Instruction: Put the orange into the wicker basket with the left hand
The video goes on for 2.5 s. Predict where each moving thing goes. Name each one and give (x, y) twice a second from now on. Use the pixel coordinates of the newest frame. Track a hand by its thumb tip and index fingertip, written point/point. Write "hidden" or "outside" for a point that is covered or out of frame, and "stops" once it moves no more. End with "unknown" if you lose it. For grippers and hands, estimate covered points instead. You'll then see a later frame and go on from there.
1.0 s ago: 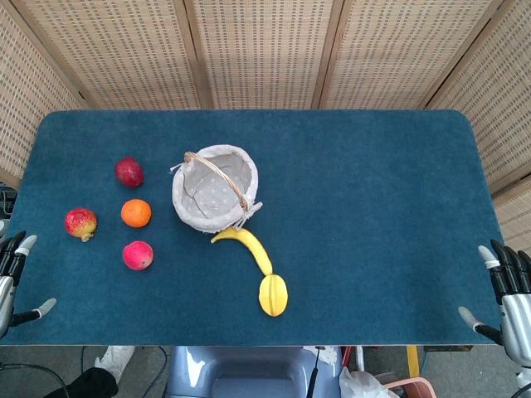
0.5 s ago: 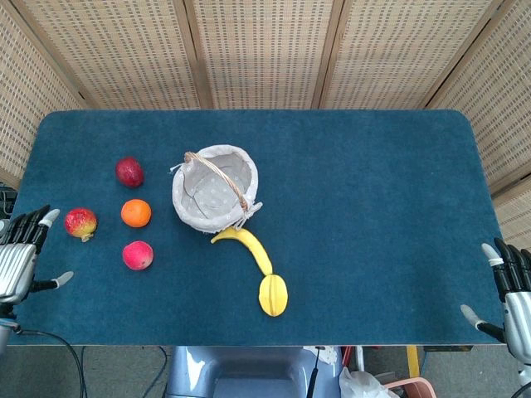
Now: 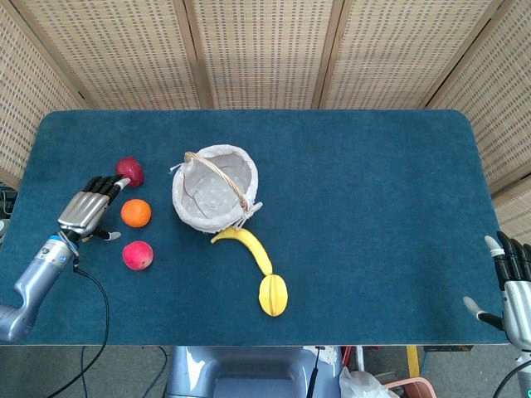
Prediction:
orange: (136, 213) (136, 213) (131, 197) (158, 177) (210, 196) (211, 193)
left robot hand: (119, 235)/(129, 180) (134, 234)/(144, 198) (135, 214)/(138, 181) (162, 196)/(163, 158) (185, 203)/(187, 146) (116, 230)/(107, 166)

